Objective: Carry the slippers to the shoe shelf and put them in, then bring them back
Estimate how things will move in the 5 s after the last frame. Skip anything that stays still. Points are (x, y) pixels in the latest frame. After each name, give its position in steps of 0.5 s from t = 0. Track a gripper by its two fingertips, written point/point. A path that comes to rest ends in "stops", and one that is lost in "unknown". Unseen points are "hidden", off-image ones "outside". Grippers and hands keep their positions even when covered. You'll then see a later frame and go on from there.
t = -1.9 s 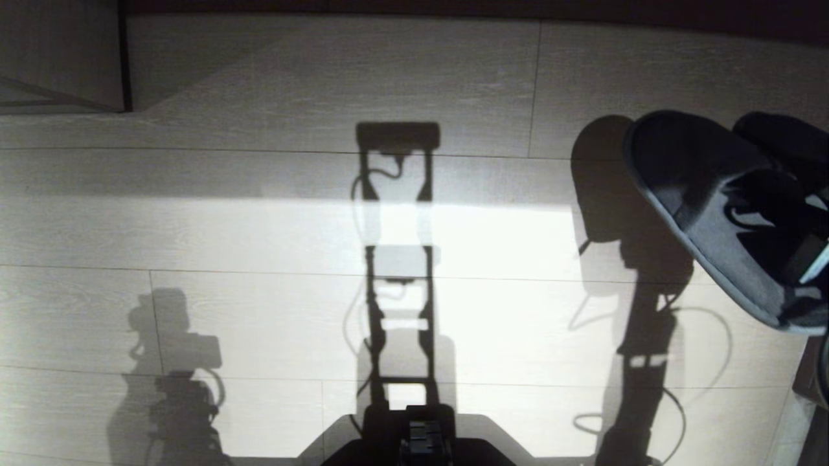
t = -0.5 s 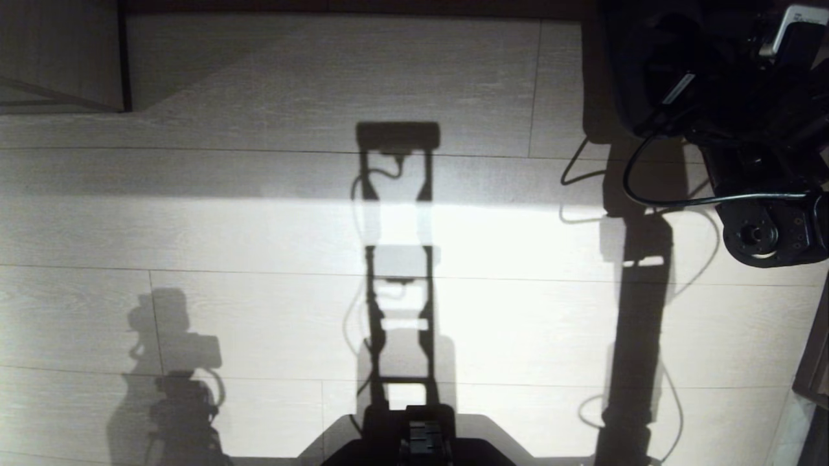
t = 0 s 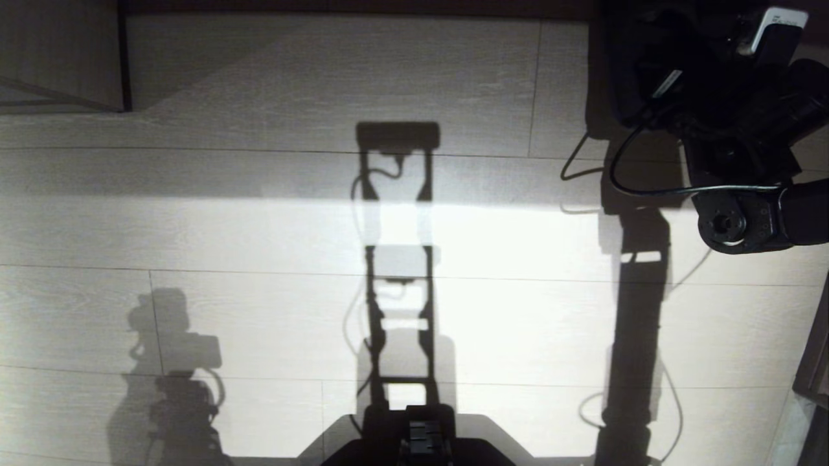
dark slipper: (644, 39) (635, 44) (636, 46) (633, 49) (629, 53) stops
dark slipper: (715, 47) (703, 50) (703, 52) (701, 55) (697, 59) stops
robot's right gripper: (696, 37)/(698, 38) (684, 47)/(686, 47) (687, 49)/(689, 50) (692, 45)/(694, 45) (672, 39)/(719, 45) (663, 46)/(732, 52) (677, 58)/(761, 61) (714, 53)/(812, 59) (773, 64)/outside outside outside

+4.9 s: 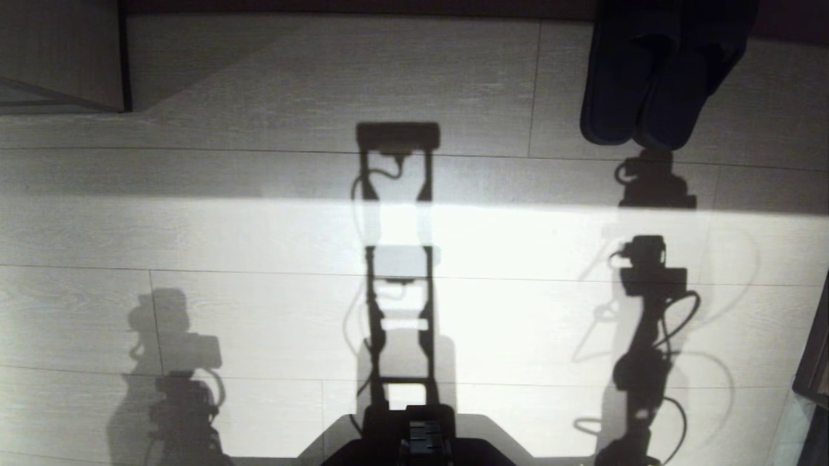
dark slipper: (627, 54) (627, 54) (627, 54) (627, 54) (616, 66) (600, 83) (574, 118) (553, 151) (539, 180) (527, 206) (517, 229)
dark slipper: (697, 61) (697, 61) (697, 61) (697, 61) (681, 75) (661, 93) (627, 127) (601, 158) (582, 185) (566, 210) (554, 234)

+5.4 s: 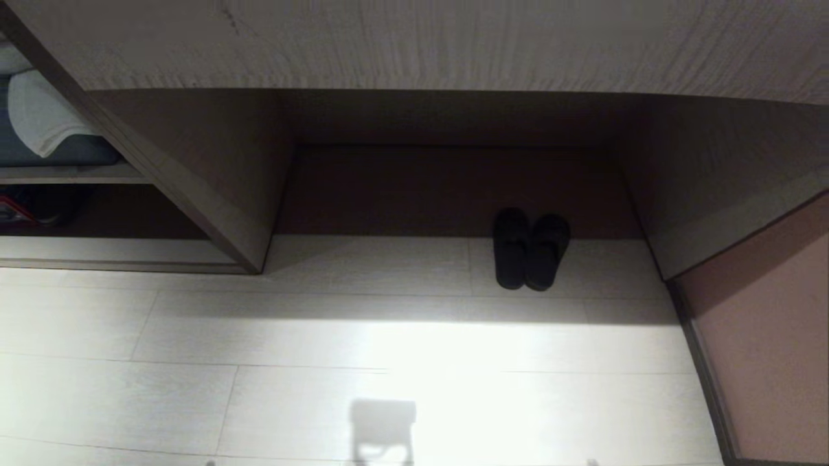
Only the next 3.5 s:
dark slipper: (510, 247) (505, 269) (500, 291) (497, 312) (493, 333) (492, 355) (491, 371) (491, 373)
dark slipper: (547, 252) (540, 273) (534, 294) (529, 315) (525, 337) (523, 357) (522, 374) (522, 375)

